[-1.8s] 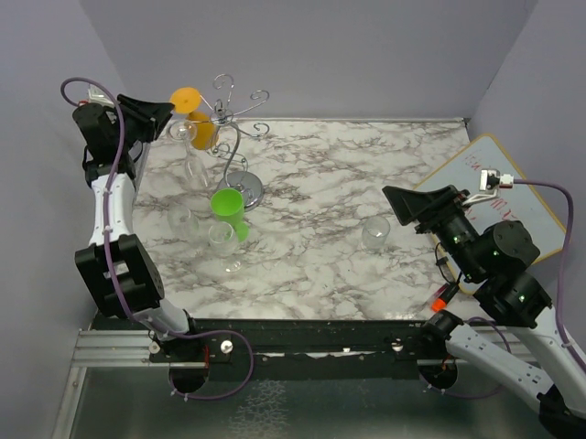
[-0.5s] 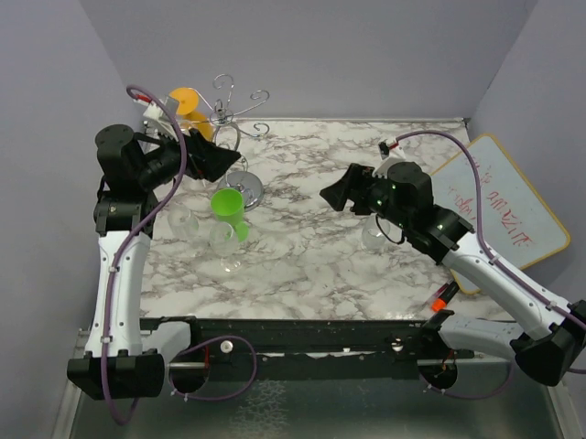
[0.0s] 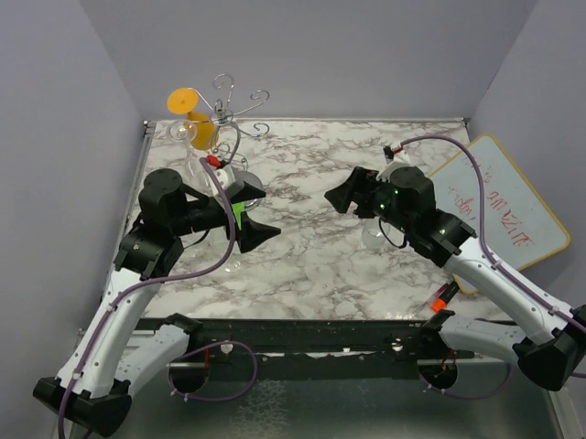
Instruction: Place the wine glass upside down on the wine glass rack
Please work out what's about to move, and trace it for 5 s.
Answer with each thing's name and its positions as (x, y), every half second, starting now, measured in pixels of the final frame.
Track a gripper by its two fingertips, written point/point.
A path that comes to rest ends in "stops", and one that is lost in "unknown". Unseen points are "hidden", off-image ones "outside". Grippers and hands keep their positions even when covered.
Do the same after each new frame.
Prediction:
green wine glass: (230, 212) (230, 212) (230, 212) (230, 212) (230, 212) (231, 212) (275, 206) (302, 202) (301, 195) (299, 188) (295, 187)
robot's left gripper: (269, 196)/(282, 228) (269, 200)/(292, 222) (240, 198)/(265, 206) (238, 202)/(255, 207) (239, 206)/(249, 208) (255, 213)/(255, 213) (289, 202)/(289, 202) (314, 202)/(314, 202) (304, 197)/(304, 197) (299, 194)/(299, 194) (297, 196)/(297, 196)
robot's right gripper: (328, 193)/(351, 195) (335, 192)/(358, 196) (338, 194)/(361, 199) (338, 195)/(361, 200) (344, 193)/(367, 198) (345, 192)/(369, 197) (344, 199)/(365, 207) (332, 207)/(342, 221) (328, 195)/(332, 213) (320, 173)/(321, 190) (306, 180)/(307, 191)

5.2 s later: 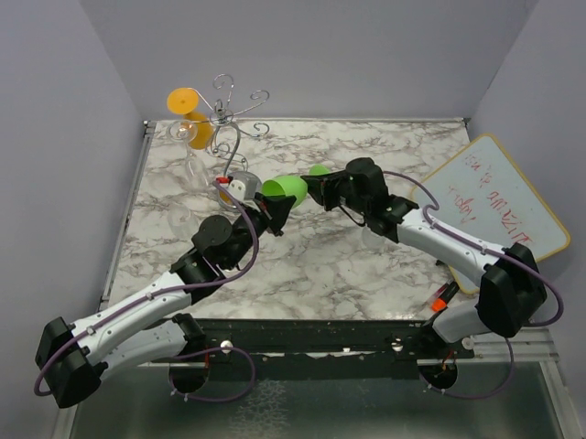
green wine glass: (294, 187) (311, 192) (328, 199) (347, 194) (344, 202) (343, 202) (338, 196) (336, 164) (293, 103) (236, 46) (213, 58)
robot's left gripper: (295, 196)/(295, 196) (280, 196)/(302, 201) (274, 187)/(302, 190) (297, 182)/(319, 184) (320, 183)/(332, 184) (333, 190)/(336, 190) (332, 187)/(332, 187) (328, 160)/(328, 160) (296, 70)/(296, 70) (230, 39)/(230, 39) (205, 47)/(205, 47)
robot's right gripper: (302, 180)/(302, 184) (310, 180)/(310, 181) (339, 175)/(340, 175) (346, 173)/(347, 172) (337, 190)/(338, 189) (333, 193)/(334, 192) (330, 200)/(335, 191) (343, 210)/(358, 188) (358, 207)/(378, 184) (355, 207)/(374, 184) (354, 206)/(373, 184)

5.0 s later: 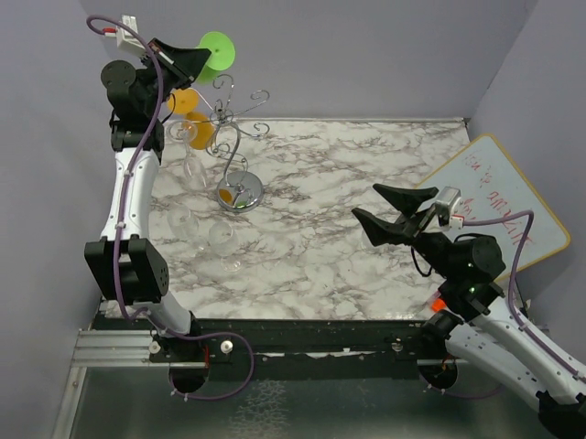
green wine glass: (212, 58) (207, 70) (209, 82) (214, 93) (216, 95) (228, 99) (234, 94) (234, 87) (229, 94) (224, 98) (232, 106)
robot's left gripper: (205, 48)/(205, 48) (202, 59)/(202, 59) (202, 67)/(202, 67) (203, 74)/(203, 74) (205, 74)/(205, 74) (220, 77)/(220, 77) (226, 70)/(226, 70) (226, 63)/(226, 63) (222, 70)/(222, 70) (216, 72)/(216, 70) (209, 84)/(212, 73)

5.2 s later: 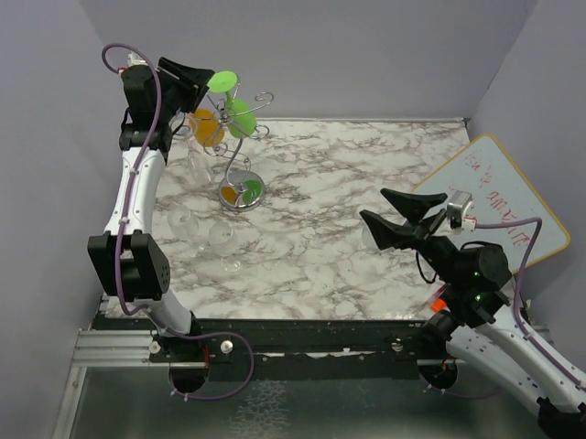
clear wine glass: (224, 245) (224, 245) (224, 245) (224, 245) (224, 245) (227, 243) (230, 240) (242, 227) (259, 206) (266, 188) (270, 179)
robot's left gripper: (206, 84)/(210, 71) (200, 100)/(208, 85) (207, 149)/(235, 156) (234, 201)/(260, 218) (218, 227)/(238, 227) (228, 231)/(237, 231) (242, 230)/(242, 230) (250, 223)/(250, 223) (262, 206)/(262, 206) (260, 187)/(260, 187) (257, 181)/(257, 181)
robot's right gripper: (362, 208)/(381, 188) (352, 212)/(374, 190) (344, 201)/(367, 186) (345, 197)/(367, 188) (345, 196)/(367, 190) (346, 196)/(368, 191) (330, 199)/(350, 199) (327, 199)/(342, 205) (318, 191)/(328, 204) (300, 186)/(306, 205) (287, 163)/(288, 179)

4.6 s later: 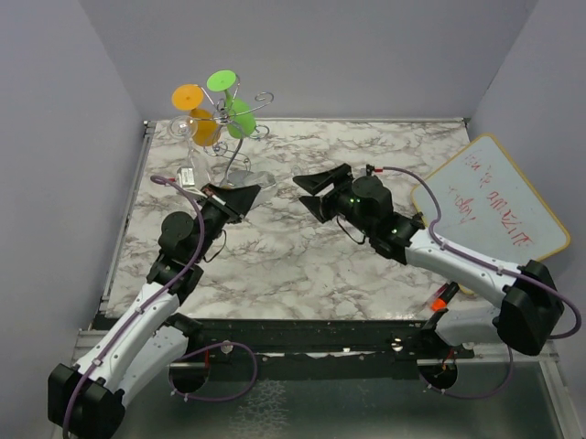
clear wine glass: (267, 185) (270, 177) (274, 176) (274, 176) (287, 172) (300, 160) (290, 148) (273, 151) (265, 153) (260, 155) (258, 158)
robot's left gripper: (258, 185)/(258, 185) (256, 180)/(256, 180) (259, 178)/(259, 178) (259, 179)/(259, 179) (250, 191)/(256, 187) (221, 184)/(240, 176) (184, 166)/(213, 160) (188, 168)/(218, 162) (185, 168)/(215, 162) stops
robot's right gripper: (296, 178)/(301, 196) (286, 162)/(287, 175) (283, 165)/(284, 172) (280, 166)/(281, 166) (294, 162)/(295, 162) (315, 148)/(315, 148) (284, 132)/(285, 132) (269, 144)/(269, 144) (261, 143)/(261, 143) (253, 142)/(254, 142) (249, 150)/(250, 150)

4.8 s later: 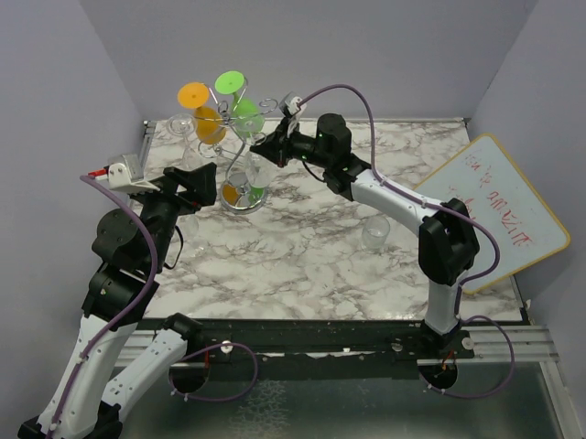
robot's left gripper: (183, 169)/(214, 163) (183, 170)/(214, 163) (184, 170)/(214, 163) (189, 173)/(220, 166) (201, 173)/(233, 166) (223, 176)/(255, 182) (268, 174)/(290, 193) (340, 203)/(354, 228) (376, 217)/(390, 228) (386, 225)/(397, 232) (390, 230)/(394, 233)
robot's right gripper: (251, 147)/(251, 147) (250, 158)/(250, 158) (258, 157)/(258, 157) (262, 153)/(263, 151) (260, 165)/(267, 155) (293, 180)/(308, 166) (368, 185)/(389, 191) (389, 204)/(409, 217) (411, 217)/(422, 229) (418, 236)/(423, 248) (416, 237)/(421, 249)

